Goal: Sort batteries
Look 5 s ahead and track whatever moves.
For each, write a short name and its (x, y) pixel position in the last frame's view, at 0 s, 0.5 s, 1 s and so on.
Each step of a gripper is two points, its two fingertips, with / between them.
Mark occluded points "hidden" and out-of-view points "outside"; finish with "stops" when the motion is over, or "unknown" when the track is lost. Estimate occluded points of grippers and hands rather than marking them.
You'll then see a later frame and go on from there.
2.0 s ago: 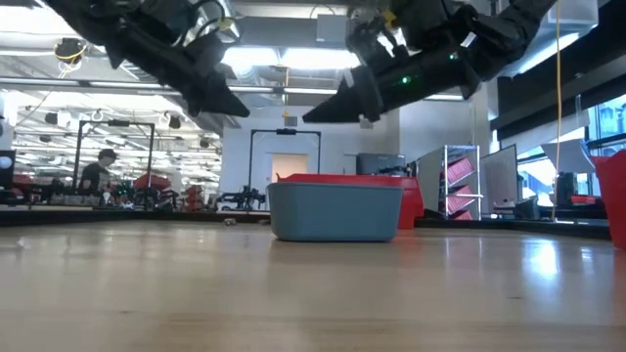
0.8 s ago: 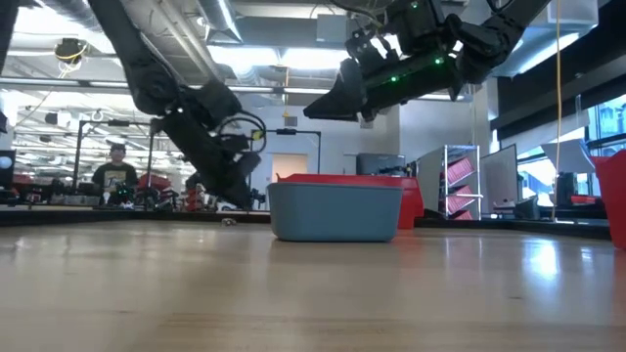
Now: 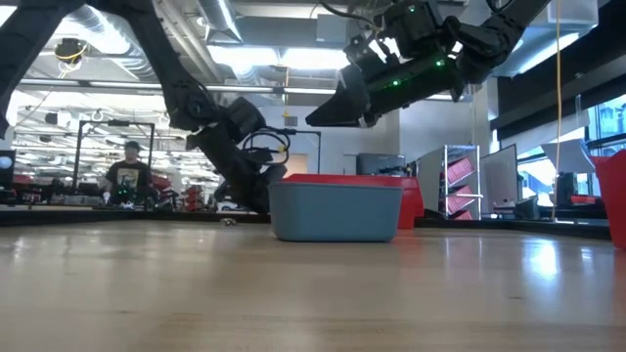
robot's left gripper: (269, 213)/(277, 212) (276, 217)/(279, 216) (271, 219)/(272, 219) (265, 193)/(265, 193) (243, 201)/(248, 201) (250, 219)/(258, 218) (258, 211)/(262, 207) (255, 213)/(247, 217) (251, 211)/(244, 214) (258, 230)/(250, 233) (239, 243)/(234, 243)

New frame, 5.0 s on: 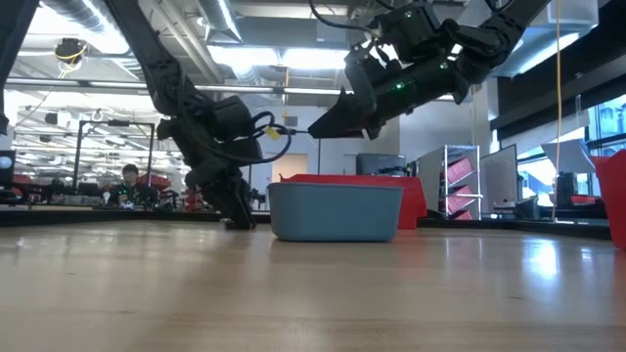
small battery: hidden hidden hidden (280, 89) hidden (280, 89) (297, 111) (321, 155) hidden hidden hidden
robot's left gripper: (239, 243)/(234, 243) (234, 245)/(233, 245) (257, 188)/(257, 188) (293, 75)/(292, 74) (300, 37)/(299, 36) (298, 51)/(297, 50) (282, 132)/(279, 128) (238, 169)/(240, 167) (223, 150)/(226, 150) (220, 153)/(223, 152) (217, 184)/(224, 183)
robot's right gripper: (309, 132)/(313, 135) (311, 135)/(314, 138) (310, 134)/(314, 137) (287, 99)/(289, 103) (271, 73)/(276, 83) (269, 63)/(271, 68) (291, 129)/(292, 130) (322, 192)/(322, 193) (322, 204)/(321, 204) (336, 157)/(333, 154) (321, 151)/(324, 151)

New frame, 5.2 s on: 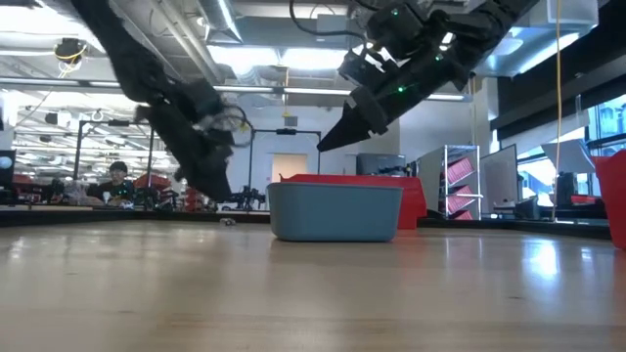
robot's left gripper: (223, 203)/(231, 202) (223, 220)/(228, 223) (209, 228)/(213, 230) (216, 228)/(216, 228) (226, 204)/(226, 204) (223, 197)/(224, 197) (228, 193)/(228, 193) (227, 194)/(227, 194) (228, 193)/(228, 193) (251, 206)/(250, 206) (289, 235)/(283, 240)
robot's right gripper: (319, 148)/(322, 148) (320, 149)/(323, 149) (322, 153)/(326, 153) (321, 153)/(323, 154) (319, 148)/(322, 152) (348, 171)/(354, 170) (314, 189)/(322, 193) (306, 225)/(312, 225) (306, 219)/(309, 218) (346, 195)/(347, 194) (351, 212)/(352, 211)

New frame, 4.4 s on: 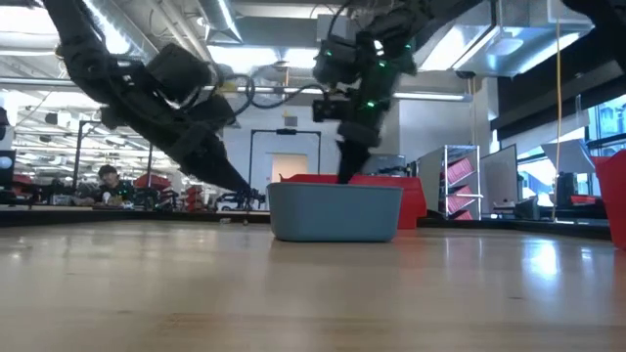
dark cylindrical battery: hidden hidden hidden hidden (265, 158) (268, 157) (268, 155) (269, 154) (253, 198) (242, 228) hidden
robot's left gripper: (249, 194)/(249, 194) (282, 232)/(276, 236) (288, 242)/(283, 245) (261, 203)/(261, 203) (261, 158)/(260, 159) (262, 156)/(262, 156) (263, 155)/(262, 155) (264, 154)/(263, 154) (242, 182)/(238, 183) (247, 207)/(239, 211) (237, 247)/(229, 248)
robot's right gripper: (337, 187)/(339, 185) (350, 211)/(351, 211) (356, 205)/(357, 203) (328, 161)/(333, 163) (277, 138)/(284, 145) (267, 144)/(270, 149) (268, 148)/(269, 150) (265, 151)/(266, 152) (288, 150)/(288, 150) (287, 145)/(288, 145) (291, 152)/(292, 152)

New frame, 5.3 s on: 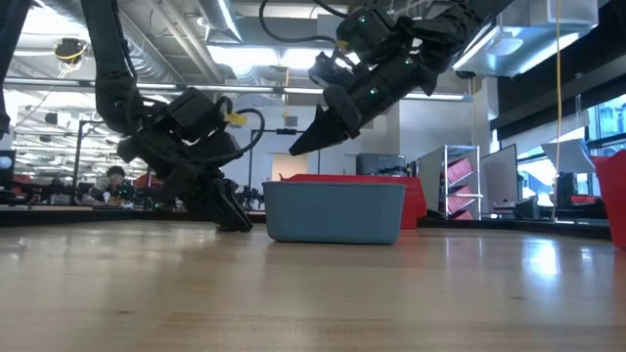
dark cylindrical battery: (227, 228) (227, 228) (227, 228) (228, 227) (239, 190) (246, 158) (246, 153) (246, 153) (246, 153) hidden hidden
robot's left gripper: (247, 230)/(243, 231) (225, 197)/(216, 194) (224, 228)/(213, 230) (209, 247)/(207, 247) (235, 191)/(234, 191) (243, 157)/(241, 156) (243, 157)/(242, 156) (244, 157)/(242, 156) (244, 158)/(242, 156) (214, 216)/(211, 213) (214, 212)/(219, 210)
robot's right gripper: (292, 152)/(292, 152) (292, 153)/(292, 153) (291, 151)/(291, 151) (290, 151)/(290, 151) (269, 127)/(269, 128) (250, 140)/(252, 140) (251, 145)/(252, 145) (249, 150)/(250, 151) (249, 151)/(249, 152) (304, 150)/(304, 150) (329, 196)/(328, 197)

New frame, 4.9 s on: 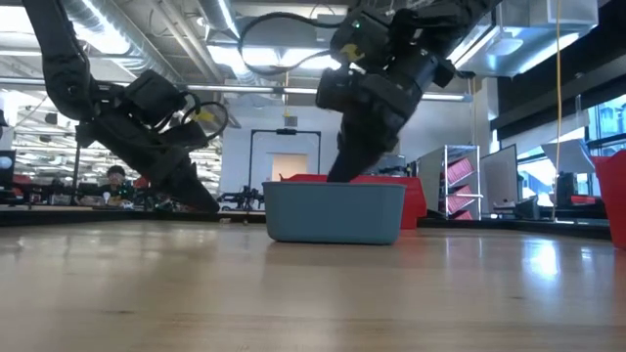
small battery: (225, 221) (225, 221) (225, 221) (224, 217) (216, 198) (238, 115) (204, 14) hidden hidden hidden hidden
robot's left gripper: (217, 211)/(218, 210) (211, 210)/(220, 206) (215, 207)/(227, 207) (218, 222)/(223, 224) (216, 194)/(216, 195) (228, 120)/(228, 119) (201, 10)/(200, 8) outside outside outside (231, 29)/(218, 13)
robot's right gripper: (327, 185)/(327, 186) (342, 181)/(339, 186) (342, 191)/(340, 194) (348, 164)/(344, 170) (352, 105)/(354, 116) (339, 45)/(336, 70) outside outside outside outside outside

